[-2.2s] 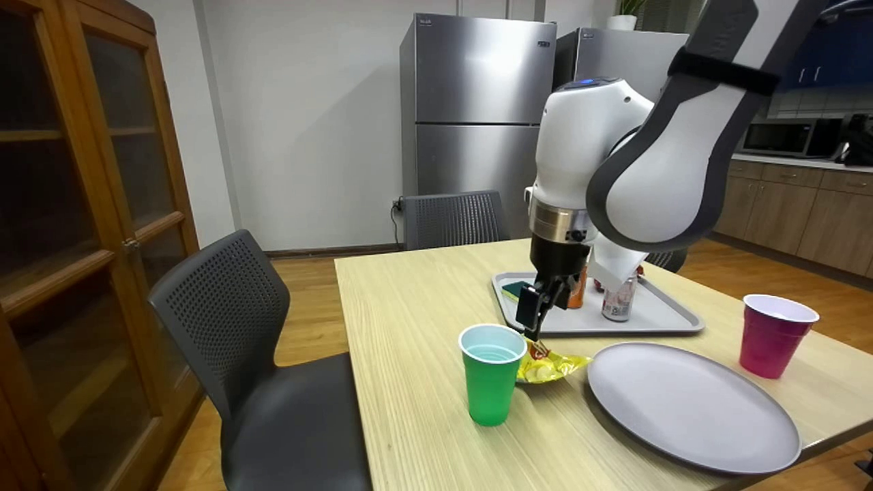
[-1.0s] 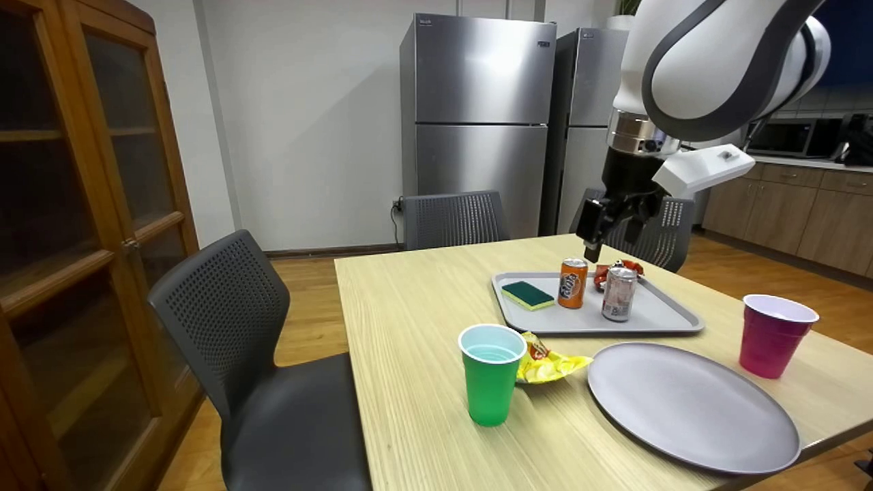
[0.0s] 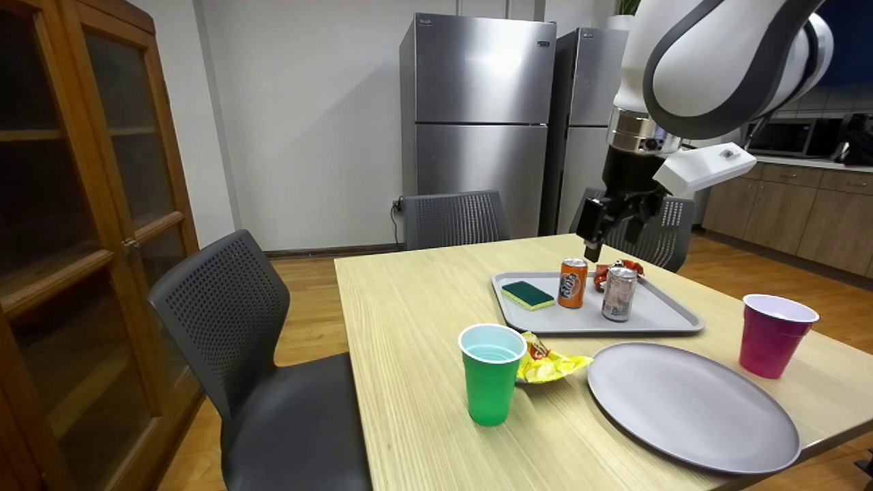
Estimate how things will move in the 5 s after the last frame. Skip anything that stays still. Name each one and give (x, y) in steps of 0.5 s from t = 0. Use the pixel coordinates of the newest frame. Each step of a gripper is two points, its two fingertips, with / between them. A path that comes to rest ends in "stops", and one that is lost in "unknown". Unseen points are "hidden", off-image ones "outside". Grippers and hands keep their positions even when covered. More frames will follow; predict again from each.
gripper: (627, 241)/(593, 259) (647, 231)/(609, 245) (650, 238)/(609, 246) (641, 244)/(600, 249) (642, 252)/(602, 255) (648, 259)/(606, 262) (646, 265)/(605, 269) (646, 271)/(605, 275) (645, 276)/(604, 279) (644, 278)/(604, 281) (636, 282)/(609, 284)

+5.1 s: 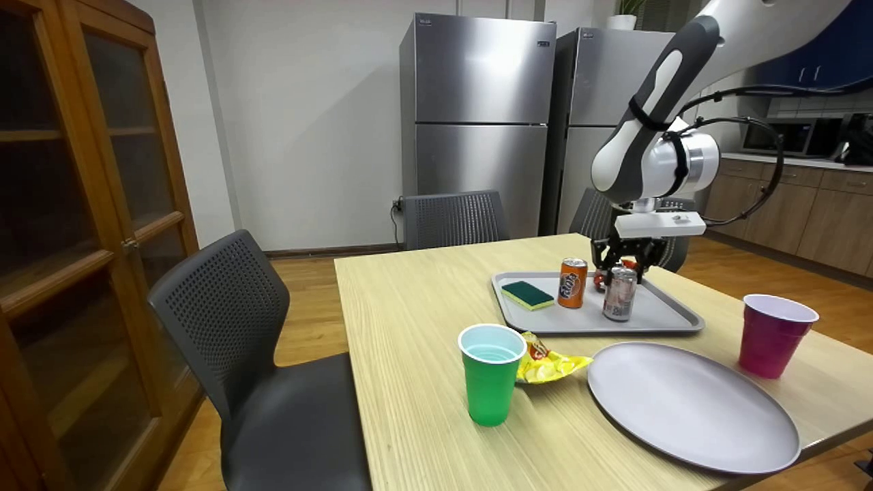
silver soda can: (619, 293) (617, 290) (625, 282) (636, 298) (647, 314) (657, 329) (657, 335) (657, 340) stops
gripper: (636, 282)/(609, 284) (632, 276)/(606, 279) (641, 270)/(614, 273) (653, 287)/(627, 294) (658, 298)/(634, 307) (670, 309)/(645, 319) (671, 314)/(647, 324) (671, 319)/(646, 331) (676, 310)/(640, 325) (663, 282)/(628, 295) (641, 250)/(607, 262)

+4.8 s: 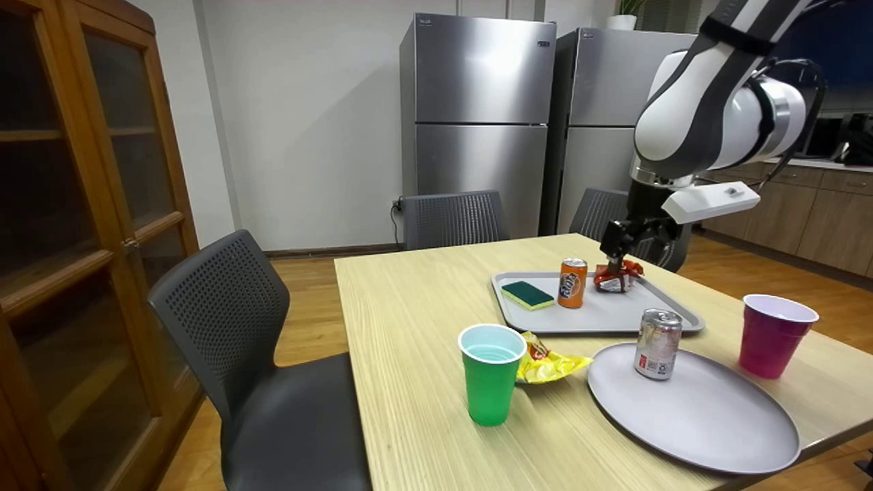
gripper: (650, 260)/(615, 273) (640, 252)/(606, 264) (640, 253)/(605, 265) (624, 259)/(590, 270) (608, 261)/(573, 270) (597, 268)/(563, 274) (594, 268)/(561, 273) stops

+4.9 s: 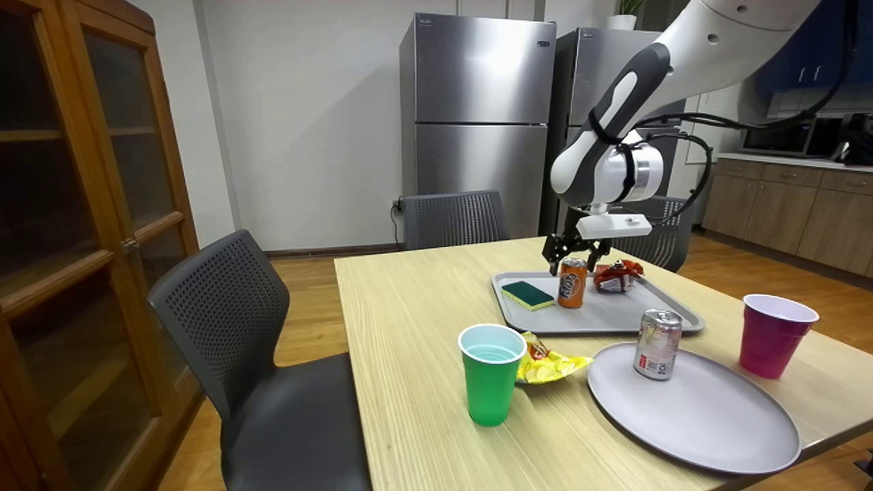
orange Fanta can: (572, 284) (570, 284) (566, 277) (564, 269) (565, 264) (566, 271) (571, 277) (584, 280) (610, 291) (644, 322) (660, 342)
gripper: (588, 270)/(555, 275) (582, 274)/(560, 277) (579, 272)/(557, 276) (574, 259)/(552, 262) (576, 255)/(553, 258) (578, 261)/(555, 265) (578, 267)/(556, 273) (591, 266)/(571, 273) (617, 276)/(596, 284) (652, 303)/(630, 314) (668, 318)/(646, 330)

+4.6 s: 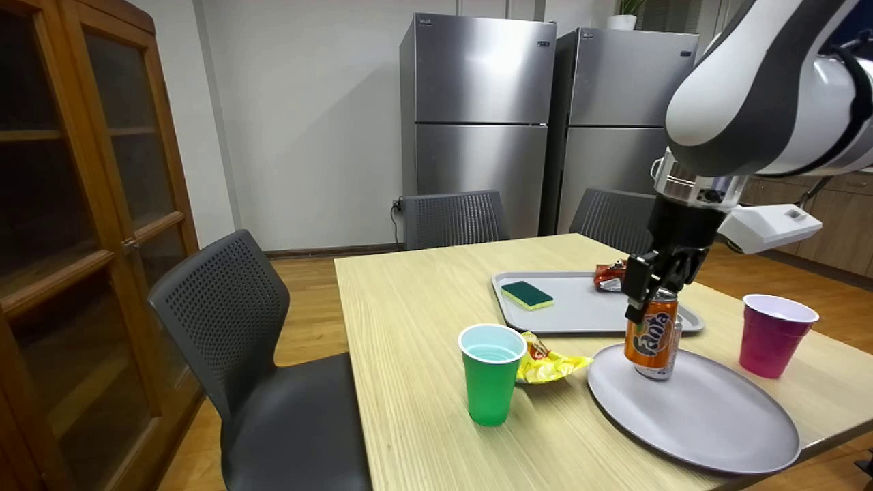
orange Fanta can: (651, 329) (662, 345) (668, 359) (667, 371) (666, 383) stops
gripper: (657, 309)/(635, 320) (669, 320)/(647, 333) (677, 341)/(658, 356) (673, 352)/(655, 369) (669, 362)/(651, 380) (667, 346)/(642, 371) (671, 315)/(644, 339) (693, 303)/(662, 324) (711, 295)/(673, 313) stops

